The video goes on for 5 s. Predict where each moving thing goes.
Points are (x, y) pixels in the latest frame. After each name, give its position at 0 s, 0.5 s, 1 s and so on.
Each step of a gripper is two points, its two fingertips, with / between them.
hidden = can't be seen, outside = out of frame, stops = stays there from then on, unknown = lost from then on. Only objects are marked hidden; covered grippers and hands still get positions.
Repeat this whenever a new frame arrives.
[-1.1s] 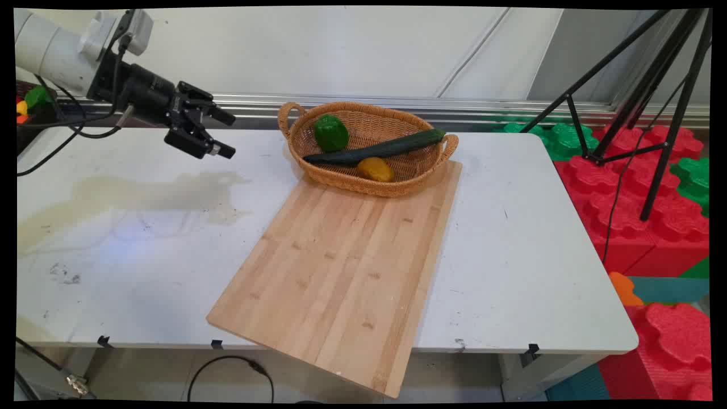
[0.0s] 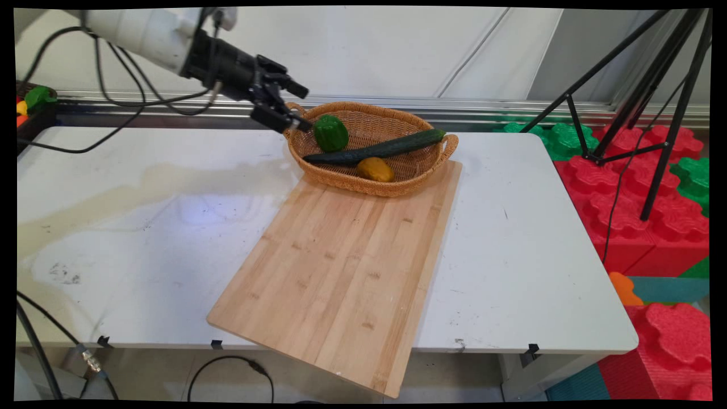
long green cucumber: (377, 150) (377, 150) (377, 150) (377, 150) (377, 150) (377, 150) (377, 150) (378, 151) (377, 145) (374, 131) (366, 112)
black robot gripper: (309, 127)/(307, 93) (334, 135)/(332, 103) (359, 143)/(357, 112) (376, 149)/(373, 120) (382, 153)/(380, 125) (386, 157)/(385, 129) (393, 159)/(391, 136) (391, 155)/(394, 142) (389, 145)/(392, 133) (385, 128)/(388, 116) (374, 110)/(379, 97)

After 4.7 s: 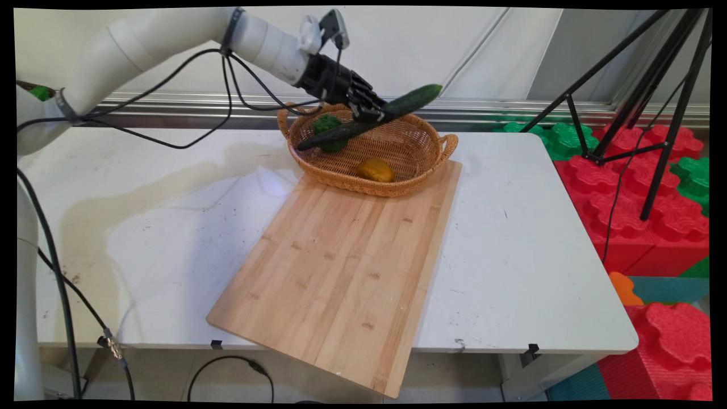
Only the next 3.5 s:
long green cucumber: (371, 120) (361, 104) (334, 113) (311, 133) (299, 172) (307, 218) (311, 247) (314, 262)
black robot gripper: (382, 117)/(386, 105) (367, 103)/(372, 91) (343, 112)/(348, 97) (320, 131)/(327, 115) (307, 172)/(318, 156) (320, 224)/(330, 205) (324, 254)/(335, 236) (326, 270)/(338, 252)

